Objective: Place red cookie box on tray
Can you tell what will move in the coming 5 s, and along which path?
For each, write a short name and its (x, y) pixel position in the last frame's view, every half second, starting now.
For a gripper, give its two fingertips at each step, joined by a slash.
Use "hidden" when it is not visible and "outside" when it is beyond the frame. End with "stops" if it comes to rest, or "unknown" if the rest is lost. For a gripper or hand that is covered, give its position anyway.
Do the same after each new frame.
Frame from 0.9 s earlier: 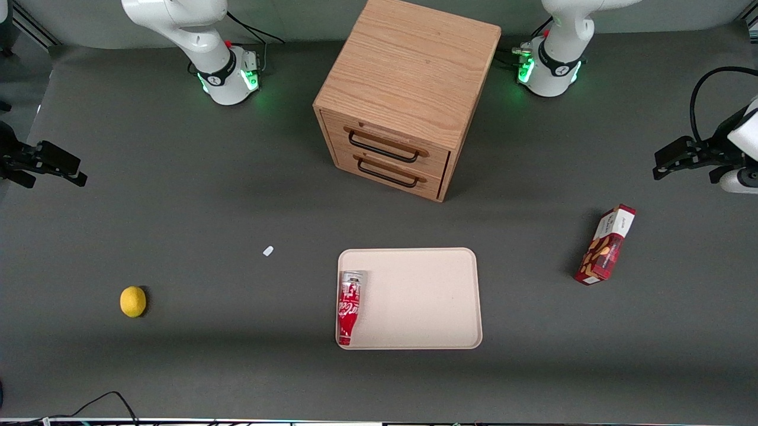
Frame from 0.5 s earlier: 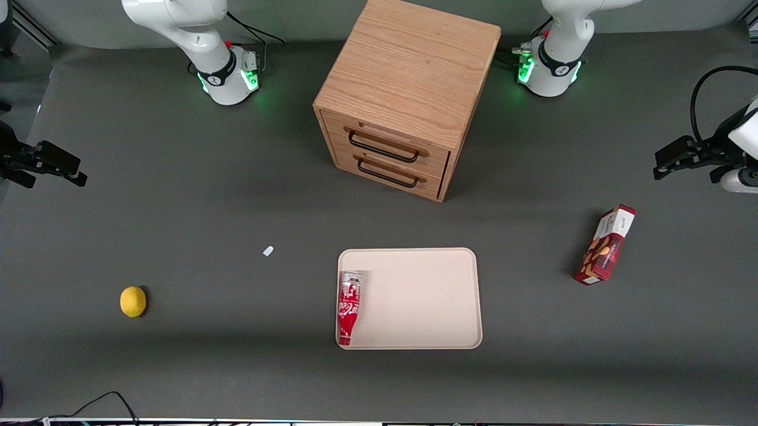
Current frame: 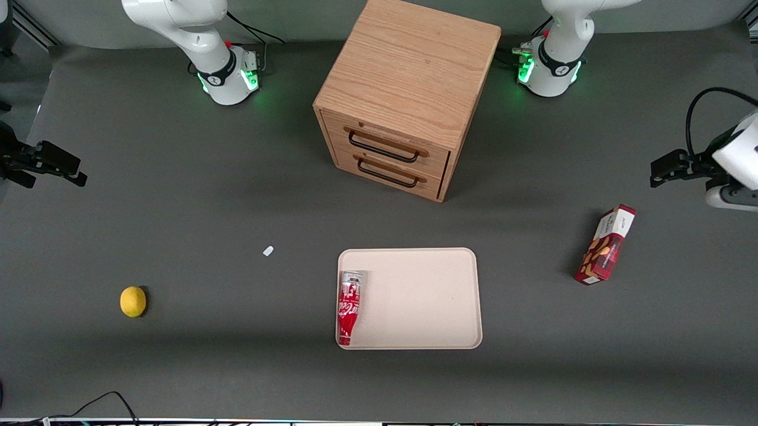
red cookie box: (605, 245) (605, 245) (605, 245) (605, 245) (605, 245) (605, 246) (615, 247) (639, 246) (597, 246) (520, 269) (471, 284)
gripper: (653, 183)/(704, 188) (637, 212)/(681, 226) (608, 229)/(644, 246) (598, 235)/(630, 253) (591, 236)/(622, 254) (600, 243)/(609, 248) (610, 246)/(615, 249) (638, 245)/(644, 248) (596, 245)/(603, 246) (493, 274)/(499, 274) (465, 284)/(470, 284)

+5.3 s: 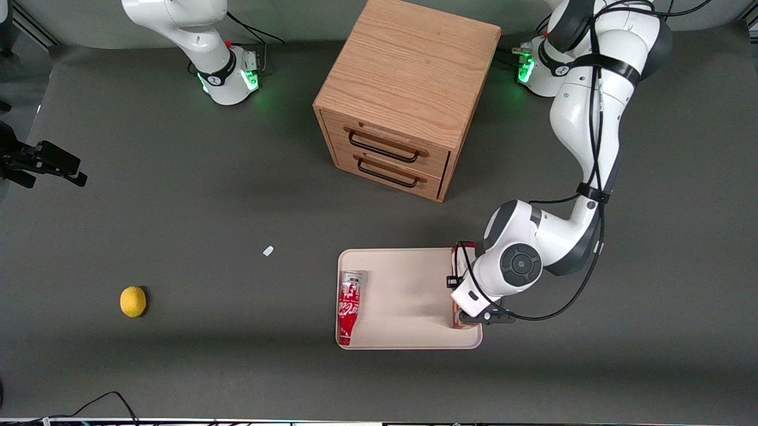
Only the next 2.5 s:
gripper: (462, 286)/(467, 286) (461, 287)/(472, 287) (452, 291)/(486, 291) (480, 291)/(519, 290) (602, 246)/(650, 243) (676, 190)/(728, 190)

